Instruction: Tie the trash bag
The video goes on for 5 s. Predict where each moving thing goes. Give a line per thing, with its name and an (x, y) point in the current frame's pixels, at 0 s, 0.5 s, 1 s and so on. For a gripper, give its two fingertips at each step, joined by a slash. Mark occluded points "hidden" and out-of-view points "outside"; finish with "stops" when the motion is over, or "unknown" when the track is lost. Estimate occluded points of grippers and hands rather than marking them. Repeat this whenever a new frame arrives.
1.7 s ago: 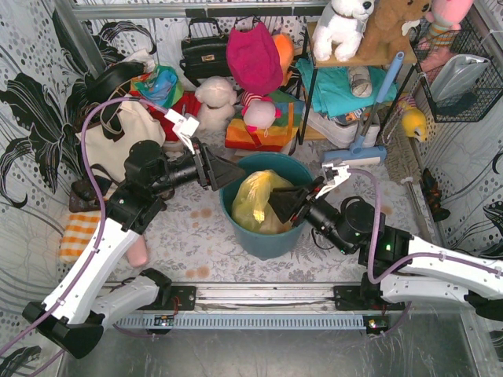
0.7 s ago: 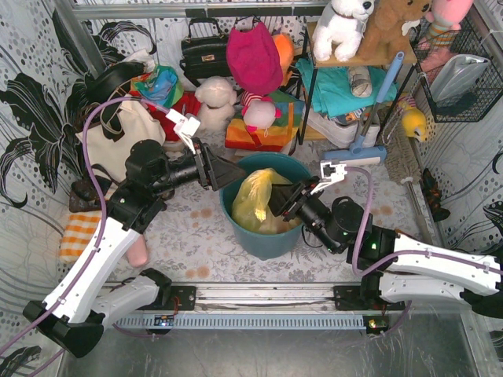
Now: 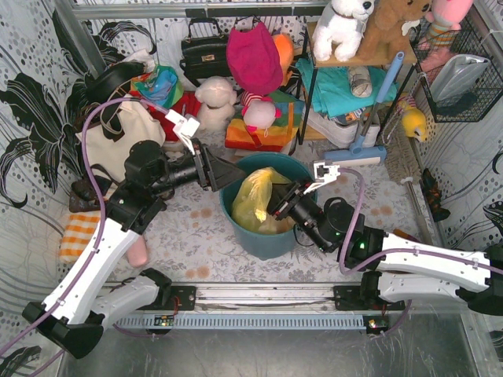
robot's left gripper: (237, 167)/(245, 173) (233, 165)/(241, 172) (230, 166)/(237, 171) (233, 179)/(238, 184) (240, 193)/(244, 198) (226, 179)/(234, 185) (227, 162)/(235, 166) (239, 166)/(244, 168) stops
robot's right gripper: (256, 185)/(258, 184) (253, 179)/(253, 179) (245, 180)/(245, 180) (243, 176)/(243, 176) (240, 175)/(240, 175) (238, 177)/(238, 177) (240, 177)/(240, 177) (240, 177)/(240, 177) (242, 177)/(242, 177) (248, 175)/(248, 175) (261, 188)/(267, 184)

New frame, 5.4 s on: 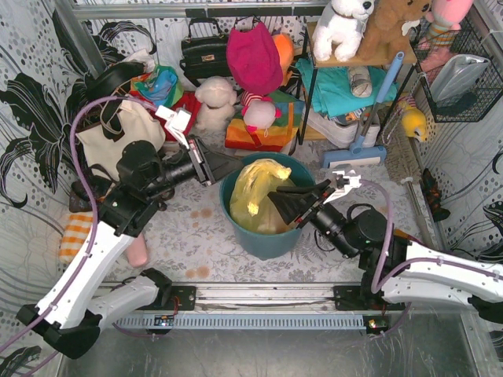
robot's left gripper: (239, 161)/(242, 163) (237, 155)/(242, 162) (252, 166)/(258, 180) (264, 181)/(269, 197) (258, 185)/(266, 203) (251, 183)/(261, 200) (253, 193)/(262, 206) (256, 200)/(257, 201) stops
robot's right gripper: (270, 193)/(276, 188) (288, 176)/(299, 170) (270, 173)/(289, 168) (266, 170)/(285, 166) (258, 172)/(277, 168) (258, 171)/(277, 167) (258, 170)/(277, 166) (258, 171)/(276, 167) (264, 161)/(286, 158) (268, 161)/(279, 160) (273, 163)/(281, 163)

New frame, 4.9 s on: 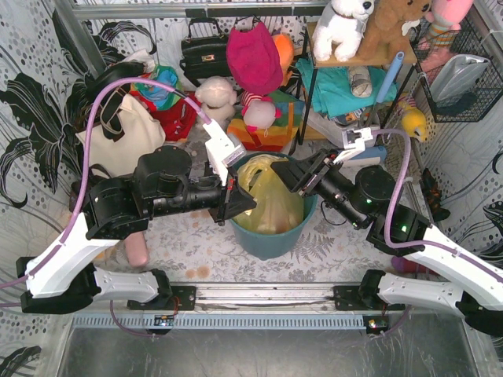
yellow trash bag: (266, 196) (266, 196) (266, 196) (266, 198) (266, 199) (264, 200) (262, 200) (261, 200) stops
robot's left gripper: (255, 202)/(255, 202) (255, 202)/(255, 202) (256, 198)/(256, 198) (253, 181)/(253, 181) (257, 181)/(257, 181) (258, 181)/(258, 181) (259, 182)/(259, 182) (261, 184)/(261, 184) (264, 184)/(264, 184) (268, 188)/(268, 188) (244, 174)/(256, 187)
robot's right gripper: (273, 163)/(280, 163) (280, 164)/(284, 164) (281, 164)/(281, 164) (279, 176)/(279, 176) (266, 186)/(266, 186) (250, 182)/(250, 182) (244, 174)/(244, 174) (237, 161)/(237, 161) (228, 164)/(228, 164) (223, 169)/(223, 169) (220, 170)/(220, 170)

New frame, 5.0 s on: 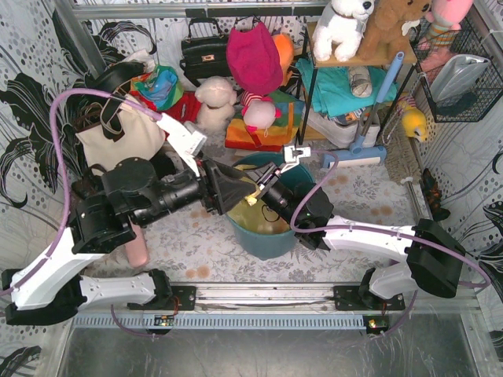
robot's left gripper: (242, 173)/(254, 186) (206, 168)/(224, 173) (205, 170)/(224, 172) (211, 163)/(226, 163) (226, 163)/(226, 163) (229, 163)/(229, 163) (228, 163)/(228, 163) (226, 161)/(226, 161) (227, 160)/(227, 160) (231, 156)/(231, 156) (234, 153)/(234, 153)
robot's right gripper: (220, 170)/(220, 170) (220, 170)/(220, 170) (220, 170)/(220, 170) (220, 170)/(220, 170) (221, 170)/(221, 170) (233, 172)/(234, 171) (254, 182)/(255, 182) (254, 178)/(257, 178) (243, 185)/(245, 184) (243, 191)/(243, 191) (253, 193)/(253, 193)

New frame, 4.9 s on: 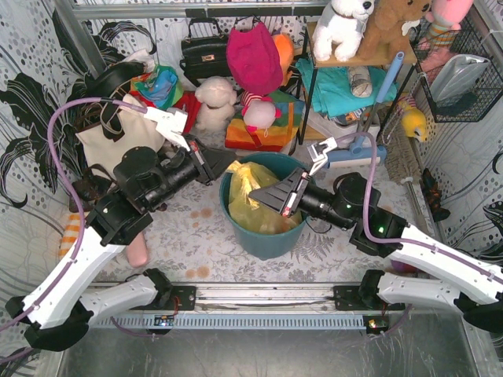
robot's left gripper: (234, 154)/(234, 154) (232, 148)/(232, 148) (229, 152)/(229, 152) (220, 150)/(220, 150) (214, 156)/(214, 156) (208, 157)/(217, 159) (210, 165)/(224, 169) (208, 168)/(228, 173) (210, 161)/(231, 165) (206, 159)/(227, 162) (217, 157)/(239, 162)
robot's right gripper: (250, 193)/(250, 193) (267, 200)/(267, 200) (284, 213)/(284, 213) (294, 207)/(294, 207) (317, 208)/(317, 208) (318, 207)/(318, 207) (315, 205)/(315, 205) stops

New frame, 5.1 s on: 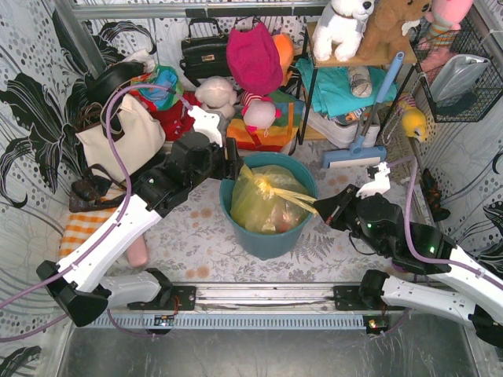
robot's left gripper: (221, 156)/(242, 160) (214, 155)/(236, 155) (225, 159)/(241, 154) (233, 153)/(233, 153) (233, 153)/(233, 153) (233, 153)/(233, 153) (232, 149)/(232, 149) (239, 149)/(239, 149) (241, 146)/(241, 146) stops
robot's right gripper: (314, 203)/(314, 203) (311, 200)/(311, 200) (310, 201)/(310, 201) (305, 199)/(306, 199) (298, 197)/(303, 197) (296, 200)/(296, 200) (286, 193)/(286, 193) (259, 199)/(259, 199) (276, 186)/(282, 181) (278, 204)/(287, 201) (280, 202)/(280, 202)

